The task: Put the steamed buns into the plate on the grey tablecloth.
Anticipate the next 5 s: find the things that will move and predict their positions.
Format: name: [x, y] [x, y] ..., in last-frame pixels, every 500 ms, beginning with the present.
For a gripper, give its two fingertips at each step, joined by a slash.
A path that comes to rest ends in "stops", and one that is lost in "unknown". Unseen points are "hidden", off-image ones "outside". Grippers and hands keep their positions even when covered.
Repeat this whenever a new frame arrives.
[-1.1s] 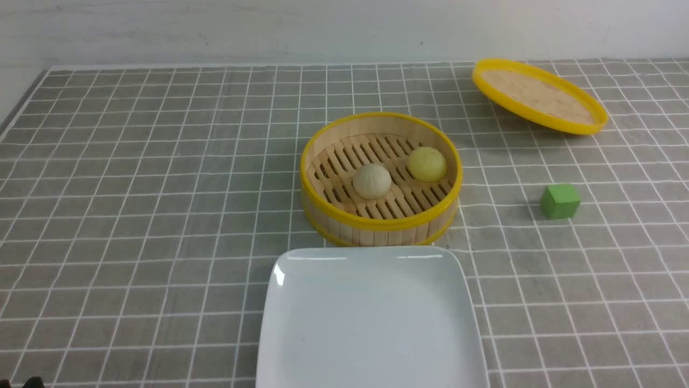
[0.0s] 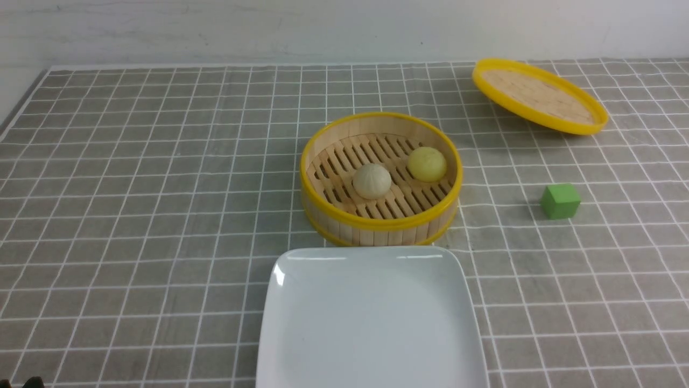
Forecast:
yellow steamed bun: [426, 164] [426, 164] [426, 164] [426, 164] [427, 164] [428, 164] [434, 161] [445, 192] [432, 329] [425, 370] [424, 371]
robot's left gripper: outside outside/[95, 380] [68, 356]/[69, 344] [82, 357]/[83, 357] [98, 316]/[102, 314] [90, 313]/[98, 310] [89, 313]/[99, 310] [87, 315]/[99, 311] [88, 303]/[106, 297] [163, 187]/[198, 174] [344, 145]/[378, 147]
robot's right gripper: outside outside outside outside [481, 191]/[492, 191] [417, 161]/[437, 153] [434, 154]/[435, 154] [451, 154]/[454, 154] [421, 364]/[439, 353] [488, 280]/[495, 272] [632, 329]/[632, 329]

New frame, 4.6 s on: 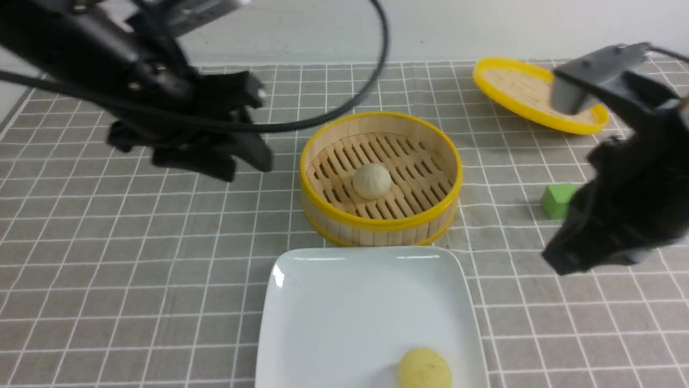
white steamed bun: [371, 180] [371, 182] [375, 177] [379, 195] [338, 335] [346, 338] stops
robot's left gripper: [238, 172]/[272, 164] [356, 157]/[390, 159] [367, 179]/[371, 180] [369, 224]/[372, 225] [335, 317]/[352, 321] [335, 265]/[382, 275] [342, 252]/[372, 259] [356, 254]/[356, 254] [328, 209]/[328, 209] [236, 266]/[236, 266] [262, 252]/[263, 252]
robot's right gripper: [549, 261]/[550, 260] [630, 347]/[630, 347] [621, 342]/[621, 342] [620, 345]/[620, 344] [686, 347]/[687, 346] outside outside outside outside stops

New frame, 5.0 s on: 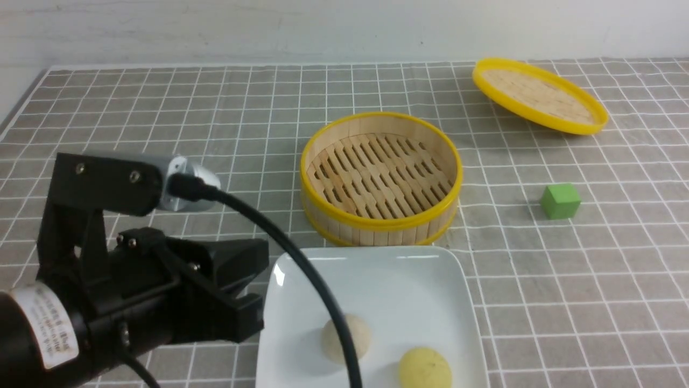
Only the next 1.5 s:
robot's left gripper: [262, 252]/[263, 252] [157, 294]/[159, 294] [30, 379]/[33, 378] outside

